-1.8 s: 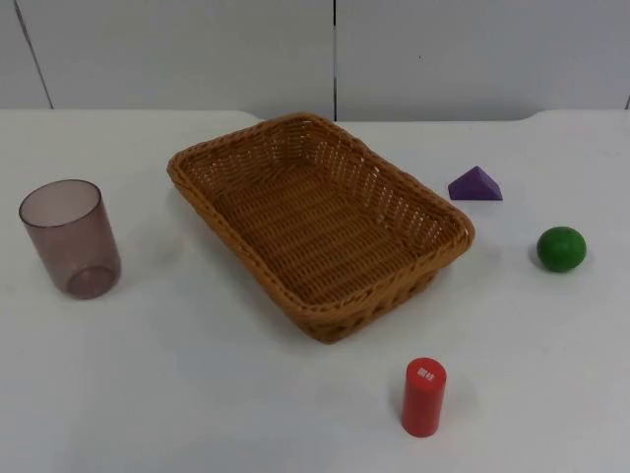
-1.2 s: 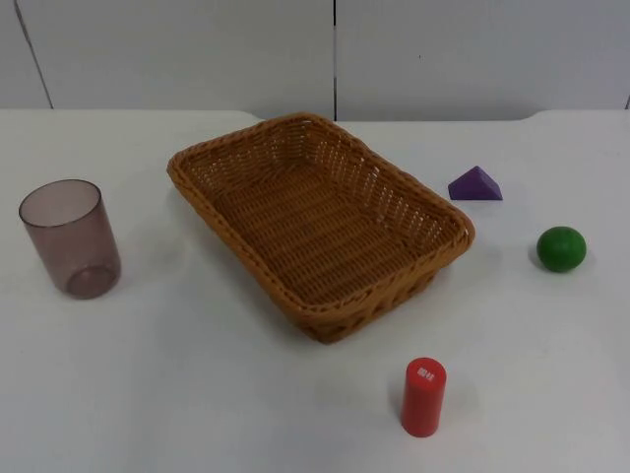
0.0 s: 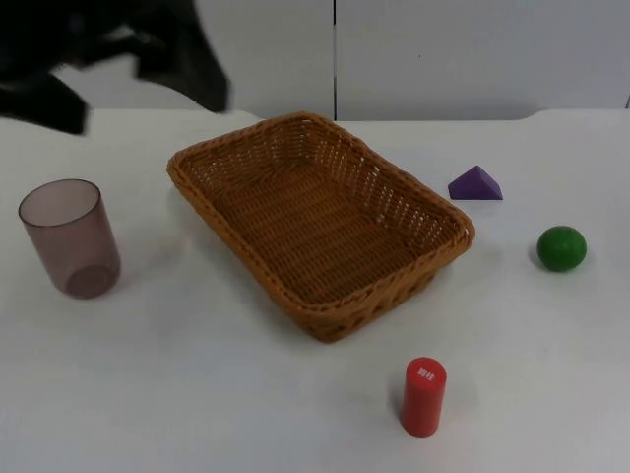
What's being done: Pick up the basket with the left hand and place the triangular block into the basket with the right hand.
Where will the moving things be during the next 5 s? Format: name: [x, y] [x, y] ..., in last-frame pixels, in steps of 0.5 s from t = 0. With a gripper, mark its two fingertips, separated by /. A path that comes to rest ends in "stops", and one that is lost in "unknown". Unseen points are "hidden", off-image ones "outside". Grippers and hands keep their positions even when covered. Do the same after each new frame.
brown wicker basket: [319, 224] [319, 224] [319, 224] [319, 224] [319, 224] [320, 224] [332, 230] [338, 227] [292, 166] [271, 128] [285, 124]
robot's left gripper: [111, 124]/[221, 103] [204, 220]/[287, 167] [215, 244]/[283, 189] [199, 281]/[267, 229] [230, 274]/[299, 225] [238, 285]/[294, 242] [273, 277]/[281, 269] [275, 262]/[286, 256] [233, 172]/[244, 166] [168, 155]/[180, 149] [174, 157]/[185, 150]
robot's right gripper: outside outside outside outside outside outside outside outside outside outside [628, 82]/outside

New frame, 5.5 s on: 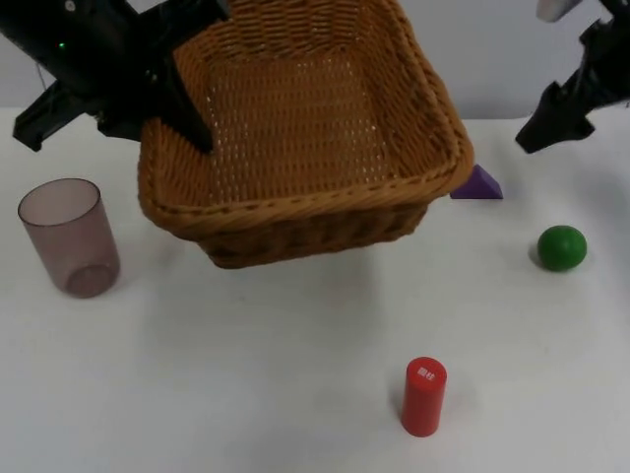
brown wicker basket: [299, 120] [318, 116] [322, 112] [323, 109] [330, 106] [346, 123] [371, 148] [369, 154] [375, 150] [385, 148] [385, 147]
purple triangular block: [475, 185] [475, 185] [475, 185] [475, 185] [475, 186] [498, 168] [535, 140] hidden hidden [489, 35] [422, 98]
robot's left gripper: [199, 149]/[211, 142] [218, 149]/[230, 141] [217, 143]/[228, 136] [219, 143]/[230, 135] [223, 139]/[234, 131] [234, 146]/[245, 139] [258, 170]/[271, 163] [258, 170]/[271, 164] [270, 165]/[282, 159] [277, 165]/[290, 159] [277, 164]/[290, 159]
robot's right gripper: [537, 145]/[572, 113] [492, 201]/[515, 160] [472, 195]/[494, 157] [470, 210]/[490, 173] [476, 205]/[486, 188] [488, 197]/[499, 188] [543, 105]/[559, 100] outside outside [479, 34]/[511, 27] [417, 95]/[444, 81]

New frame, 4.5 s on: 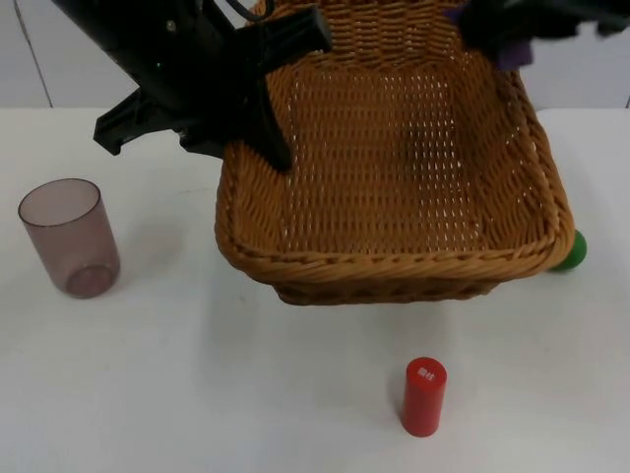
brown wicker basket: [385, 148] [385, 147] [386, 145] [385, 150] [384, 155] [383, 155] [382, 154] [370, 165] [380, 197] [382, 217] [376, 234]
purple triangular block: [489, 35] [422, 98] [412, 135] [410, 156] [411, 164] [411, 163] [411, 162] [400, 174] [408, 207] [407, 226] [400, 244]
robot's left gripper: [277, 165]/[290, 159] [277, 164]/[290, 159] [278, 161]/[290, 155] [278, 165]/[290, 159] [278, 170]/[290, 164] [278, 170]/[290, 165] [278, 166]/[290, 161] [274, 166]/[286, 161] [305, 193]/[316, 189] [296, 227]/[305, 223] [296, 247]/[305, 244]
robot's right gripper: [479, 34]/[511, 27] [417, 95]/[444, 81] [403, 134]/[428, 118] [377, 149]/[447, 105] outside outside outside outside outside outside outside

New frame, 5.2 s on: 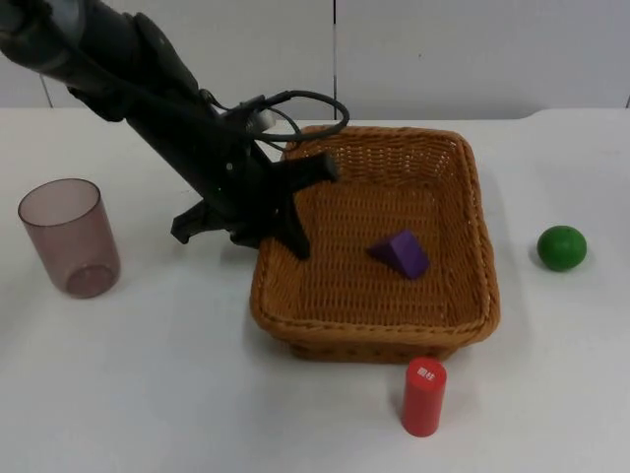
robot's left gripper: [299, 256]/[309, 253] [300, 257]/[316, 250] [249, 217]/[324, 192] outside outside outside outside outside outside stops

